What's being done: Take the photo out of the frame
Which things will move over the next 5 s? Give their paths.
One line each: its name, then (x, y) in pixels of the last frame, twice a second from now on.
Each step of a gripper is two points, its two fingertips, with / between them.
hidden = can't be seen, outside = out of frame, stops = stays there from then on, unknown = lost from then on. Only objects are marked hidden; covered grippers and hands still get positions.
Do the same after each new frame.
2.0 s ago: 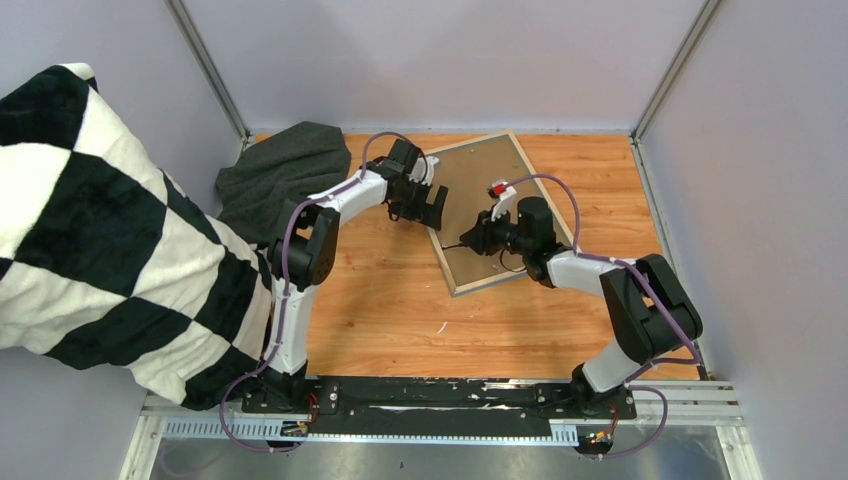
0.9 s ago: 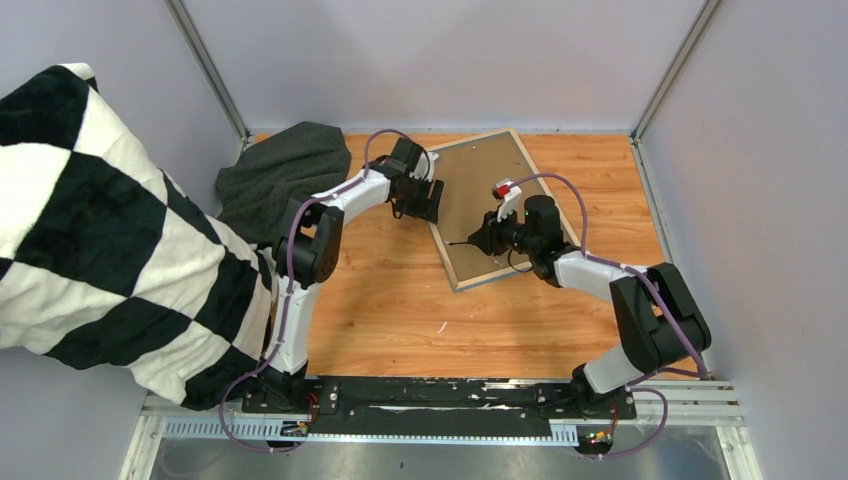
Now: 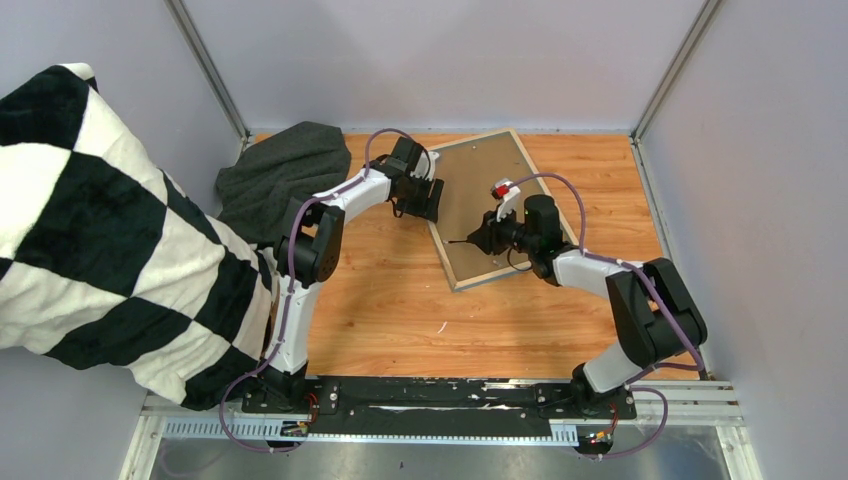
red-handled screwdriver: (478, 239) (472, 241) (470, 241) (468, 239) (467, 235) (469, 232) (477, 224) (493, 211) (481, 214) (470, 224) (476, 230)
robot's right gripper: (468, 236)/(473, 233) (464, 238)/(468, 235) (462, 239)/(466, 236) (461, 235)/(465, 232) (460, 227)/(465, 225) (463, 222)/(468, 221) (474, 211)/(479, 212) (495, 196)/(500, 196) (467, 202)/(472, 201) (460, 217)/(465, 216) (465, 223)/(470, 221)

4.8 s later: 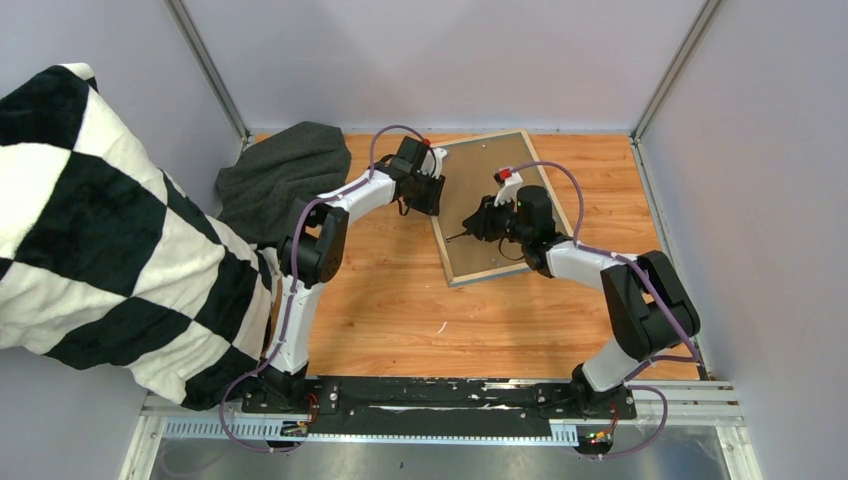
red-handled screwdriver: (474, 231) (478, 229) (523, 209) (596, 203) (614, 241) (612, 248) (610, 252) (605, 252) stops
robot's left gripper: (428, 211)/(437, 215) (428, 210)/(437, 214) (403, 203)/(419, 210) (365, 180)/(388, 191) (342, 206)/(370, 226) (339, 230)/(364, 254) (341, 232)/(365, 256) (342, 232)/(366, 256) (341, 231)/(366, 256) (321, 225)/(349, 247) (311, 226)/(340, 246)
robot's right gripper: (464, 222)/(469, 220) (470, 220)/(475, 218) (513, 198)/(519, 196) (589, 195)/(596, 193) (608, 235)/(614, 233) (598, 242)/(604, 241) (597, 238)/(611, 236) (592, 236)/(618, 234) (581, 206)/(615, 199) (474, 203)/(500, 188) (430, 222)/(451, 210)

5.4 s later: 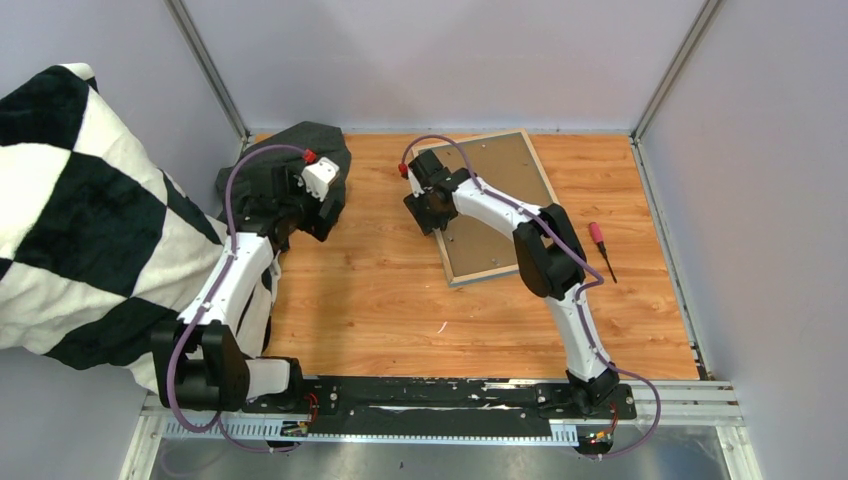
blue wooden picture frame: (496, 204) (482, 204) (468, 205) (462, 210) (462, 213) (462, 214) (460, 214) (452, 222) stops
brown backing board: (496, 204) (482, 204) (468, 205) (462, 210) (462, 213) (462, 214) (460, 214) (452, 222) stops
robot's left gripper: (303, 198)/(334, 221) (322, 177)/(345, 210) (344, 200)/(352, 238) (380, 207)/(378, 243) (374, 210)/(373, 246) (378, 223)/(373, 257) (384, 230)/(377, 263) (393, 230)/(383, 262) (395, 226)/(387, 251) (393, 228)/(391, 234) (393, 224)/(392, 231)
robot's right gripper: (425, 233)/(439, 224) (431, 230)/(432, 229) (431, 240)/(432, 239) (429, 237)/(429, 237) (429, 257)/(440, 247) (422, 267)/(434, 254) (429, 260)/(430, 260) (430, 266)/(430, 265) (432, 272)/(432, 272) (435, 263)/(435, 263) (438, 262)/(447, 243)

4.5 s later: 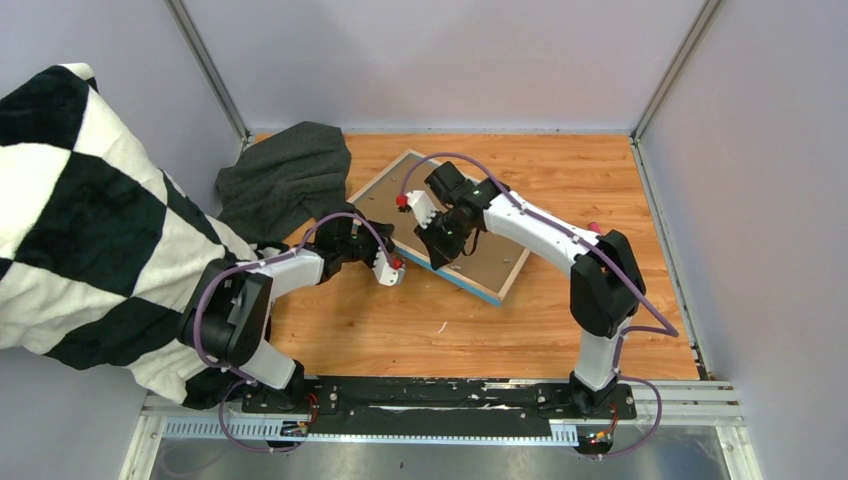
blue wooden picture frame: (449, 225) (446, 222) (443, 218) (439, 215) (438, 215) (437, 215) (436, 212) (440, 210) (448, 197) (460, 184) (476, 173)
brown backing board: (449, 224) (446, 220) (443, 217) (439, 214) (438, 214) (437, 214) (436, 210) (440, 207) hidden hidden hidden
robot's left gripper: (393, 230)/(391, 237) (393, 224)/(392, 231) (393, 223)/(392, 230) (391, 222)/(390, 229) (392, 222)/(391, 229) (392, 219)/(392, 226) (376, 196)/(385, 230) (331, 189)/(357, 223) (309, 215)/(337, 247) (312, 226)/(338, 257) (313, 227)/(339, 259)
robot's right gripper: (434, 266)/(434, 266) (437, 263)/(446, 245) (444, 270)/(451, 245) (445, 254)/(451, 234) (450, 257)/(457, 235) (452, 246)/(454, 239) (459, 243)/(461, 235) (461, 238)/(464, 230) (458, 215)/(464, 208) (462, 197)/(470, 191) (481, 175)/(491, 172)

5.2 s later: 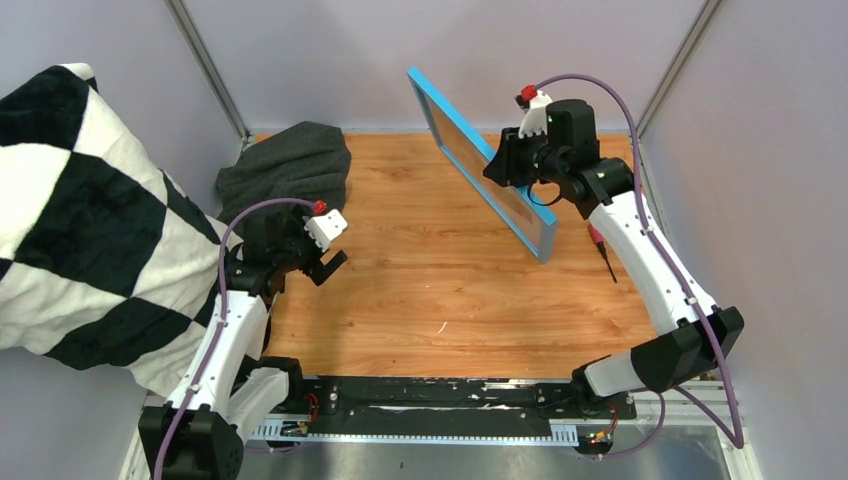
blue wooden picture frame: (484, 168) (471, 191) (473, 194) (485, 207) (508, 219) (523, 228) (540, 217) (550, 208) (554, 202) (519, 198) (487, 202)
hot-air balloon photo: (482, 171) (468, 192) (472, 195) (484, 209) (489, 224) (486, 246) (492, 249) (500, 248) (511, 247) stops
brown backing board: hidden hidden hidden hidden (502, 227) (500, 247) (503, 252) (509, 252) (521, 250) stops
robot's left gripper: (314, 228)/(339, 260) (315, 229)/(340, 261) (317, 230)/(341, 262) (318, 230)/(342, 263) (335, 226)/(356, 257) (387, 209)/(407, 234) (406, 230)/(428, 247) (435, 250)/(453, 266) (453, 264)/(467, 282) (411, 224)/(429, 243) (383, 231)/(404, 248)
robot's right gripper: (485, 171)/(494, 169) (479, 169)/(486, 170) (488, 167)/(494, 169) (526, 187)/(531, 191) (563, 210)/(566, 214) (579, 225)/(583, 229) (596, 219)/(602, 223) (607, 207)/(613, 211) (605, 185)/(609, 189) (565, 171)/(569, 174) (519, 180)/(524, 182)

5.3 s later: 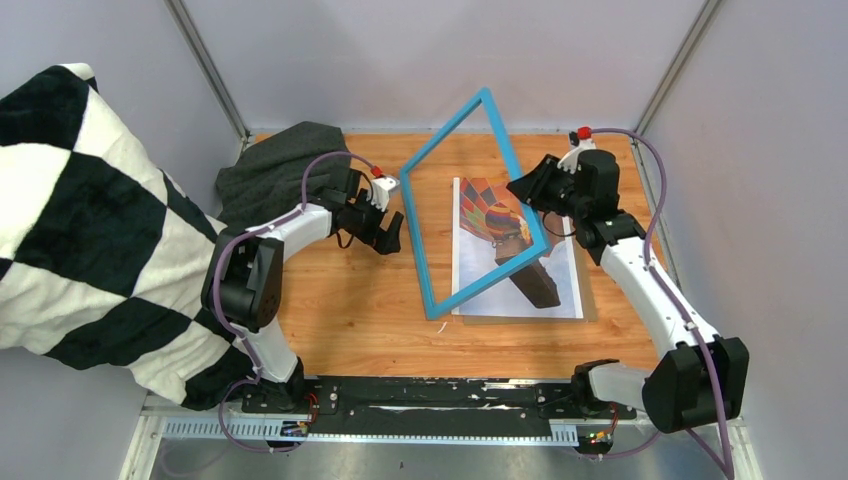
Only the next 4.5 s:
blue wooden picture frame: (470, 206) (440, 223) (428, 229) (413, 237) (390, 243) (381, 250) (377, 258) stops
robot's left gripper: (377, 230)/(400, 247) (367, 229)/(392, 246) (347, 231)/(373, 249) (338, 228)/(365, 248) (330, 222)/(356, 242) (329, 220)/(356, 241) (332, 217)/(359, 238) (382, 190)/(405, 217) (441, 197)/(458, 228) (436, 195)/(454, 226)
robot's right gripper: (509, 185)/(515, 187) (477, 203)/(482, 204) (468, 207)/(474, 207) (457, 232)/(468, 230) (432, 261)/(445, 256) (428, 265)/(443, 259) (425, 257)/(443, 247) (502, 199)/(524, 194) (537, 239)/(553, 242) (530, 239)/(545, 243)

